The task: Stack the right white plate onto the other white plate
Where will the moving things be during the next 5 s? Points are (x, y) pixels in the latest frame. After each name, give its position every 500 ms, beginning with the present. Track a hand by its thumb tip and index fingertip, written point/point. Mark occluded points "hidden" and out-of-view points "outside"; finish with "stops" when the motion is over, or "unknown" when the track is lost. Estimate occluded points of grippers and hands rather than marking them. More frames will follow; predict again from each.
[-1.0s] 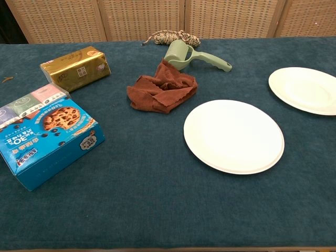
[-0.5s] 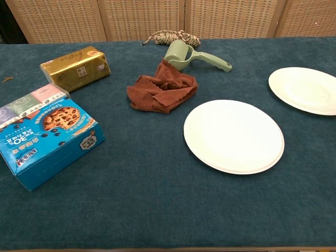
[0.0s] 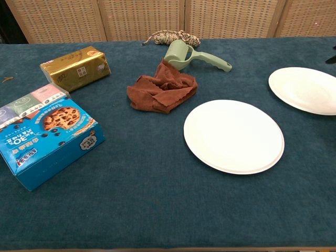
white paper plate: (310, 91) (310, 91) (309, 90) (307, 87) (305, 84) (304, 81) (306, 73) (298, 64) (256, 79) (239, 106) (243, 120)
black and silver robot hand: (335, 108)/(326, 62) (323, 123)/(299, 81) (320, 118)/(300, 87) (317, 109)/(305, 91) (318, 101)/(314, 93) (318, 96)/(317, 92) (329, 71)/(328, 66) (330, 56)/(329, 50) (284, 76)/(282, 69) (266, 107)/(259, 100) (276, 131)/(246, 103)

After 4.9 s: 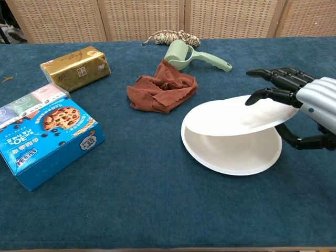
white paper plate: (243, 115) (245, 139) (246, 141) (247, 141) (247, 141) (247, 141) (244, 140) (238, 139) (234, 138) stops
black and silver robot hand: (274, 123)/(246, 104) (284, 164)/(244, 99) (309, 168)/(252, 108) (312, 147)/(276, 134) (319, 136)/(313, 155) (333, 158)/(333, 174) (323, 163)/(328, 182) (312, 154)/(318, 174) (307, 148)/(311, 167) outside outside

